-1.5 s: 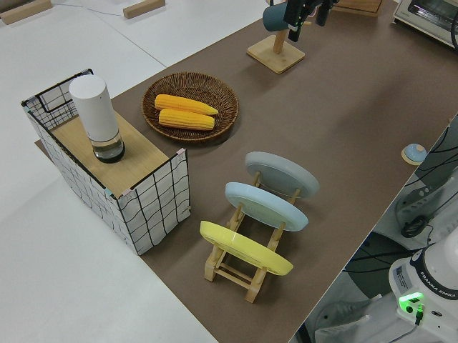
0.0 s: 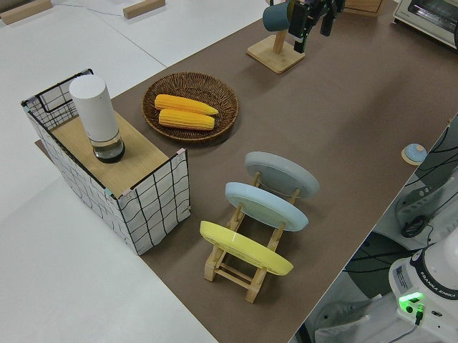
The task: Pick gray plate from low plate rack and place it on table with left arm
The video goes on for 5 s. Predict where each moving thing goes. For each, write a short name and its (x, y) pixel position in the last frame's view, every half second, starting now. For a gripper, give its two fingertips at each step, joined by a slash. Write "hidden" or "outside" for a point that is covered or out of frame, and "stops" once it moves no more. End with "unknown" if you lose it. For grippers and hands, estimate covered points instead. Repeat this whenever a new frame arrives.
gray plate: (282, 177) (282, 177) (282, 177) (282, 177) (282, 177) (282, 177) (282, 177) (282, 177) (286, 166) (289, 156) (298, 144)
black robot gripper: (298, 51)/(325, 35) (301, 75)/(326, 57) (304, 98)/(327, 79) (306, 121)/(327, 101) (293, 148)/(312, 127) (285, 168)/(303, 146) (281, 176)/(294, 161) (280, 177)/(285, 171) (283, 166)/(287, 160) (286, 154)/(290, 150) (294, 142)/(296, 138)

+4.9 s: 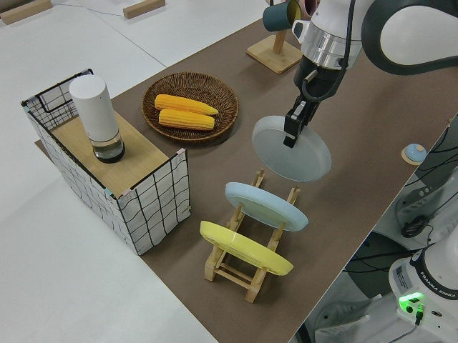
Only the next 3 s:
gray plate: (292, 149) (316, 131) (338, 117) (341, 119) (343, 121) (339, 127) (333, 137)
black robot gripper: (288, 146)/(291, 142) (308, 130)/(310, 127) (324, 118)/(327, 113) (327, 121)/(330, 116) (328, 124)/(332, 119) (325, 128)/(332, 120) (317, 135)/(339, 114)

